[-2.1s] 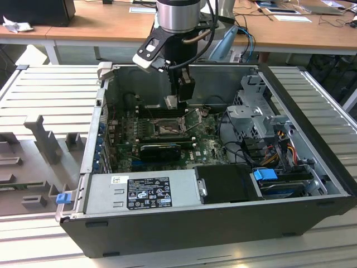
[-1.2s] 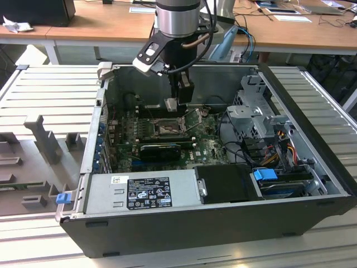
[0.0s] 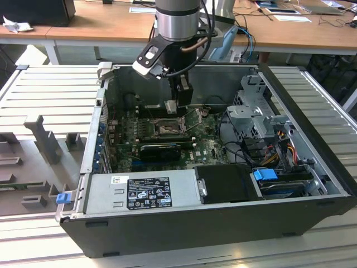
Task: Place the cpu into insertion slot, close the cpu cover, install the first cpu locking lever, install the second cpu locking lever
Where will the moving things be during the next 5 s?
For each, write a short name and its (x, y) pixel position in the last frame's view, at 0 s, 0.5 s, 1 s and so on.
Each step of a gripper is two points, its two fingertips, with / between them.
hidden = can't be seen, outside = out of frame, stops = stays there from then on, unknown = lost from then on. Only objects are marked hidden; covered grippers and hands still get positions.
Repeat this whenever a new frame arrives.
square silver CPU: (174, 107) (174, 108) (174, 109) (174, 111) (174, 113) (175, 115) (175, 116) (174, 118) (174, 118) (173, 120) (172, 121)
gripper: (181, 114)/(176, 102) (180, 115)/(177, 103) (180, 116)/(177, 105) (180, 118)/(177, 106) (180, 119)/(177, 107) (179, 122)/(177, 111) (179, 124)/(177, 112) (179, 126)/(177, 114) (178, 126)/(176, 115) (177, 128)/(175, 117) (176, 129)/(174, 117)

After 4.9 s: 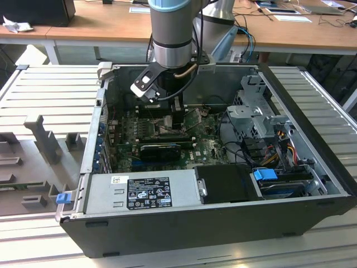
gripper: (176, 129)/(174, 117) (174, 130)/(172, 118) (172, 130)/(171, 119) stops

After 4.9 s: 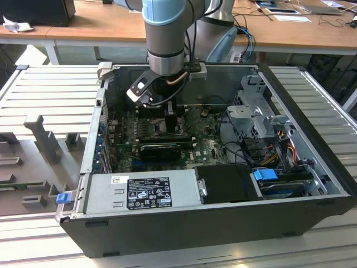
gripper: (171, 132)/(170, 119) (171, 130)/(170, 122) (170, 126)/(170, 125) (170, 125)/(170, 125) (170, 124)/(170, 124) (170, 122)/(170, 122) (171, 119)/(171, 119) (171, 118)/(171, 118) (174, 117)/(174, 117) (174, 114)/(174, 114) (177, 113)/(177, 113)

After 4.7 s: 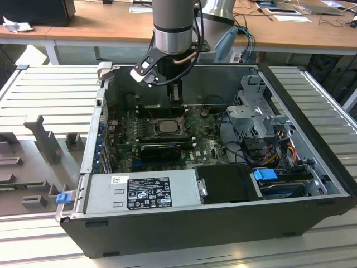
gripper: (175, 114)/(175, 113) (178, 113)/(178, 113) (179, 111)/(179, 110) (182, 110)/(182, 110) (185, 108)/(185, 108) (195, 108)/(195, 108) (198, 110)/(198, 110) (202, 111)/(202, 111) (205, 112)/(205, 112) (205, 114)/(204, 114) (200, 115)/(200, 115)

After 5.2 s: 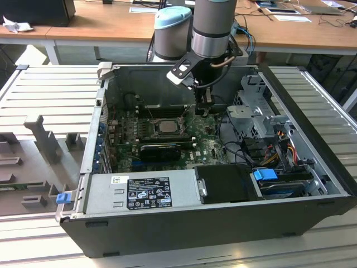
metal CPU socket cover: (189, 117) (187, 117) (186, 116) (184, 116) (182, 116) (174, 122) (170, 125) stops
gripper: (199, 115)/(199, 115) (199, 115)/(198, 115) (197, 115)/(197, 115) (195, 115)/(195, 115) (192, 115)/(192, 115) (187, 115)/(187, 115) (183, 115)/(183, 115) (181, 119)/(181, 119) (176, 119)/(176, 119) (173, 119)/(173, 119) (171, 120)/(170, 119)

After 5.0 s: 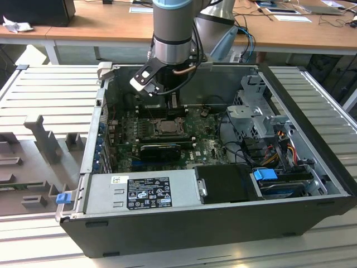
gripper: (171, 120)/(170, 119) (169, 119)/(169, 119) (169, 118)/(169, 118) (169, 117)/(169, 116) (169, 114)/(169, 114) (170, 112)/(170, 112) (170, 109)/(170, 109) (170, 107)/(170, 107) stops

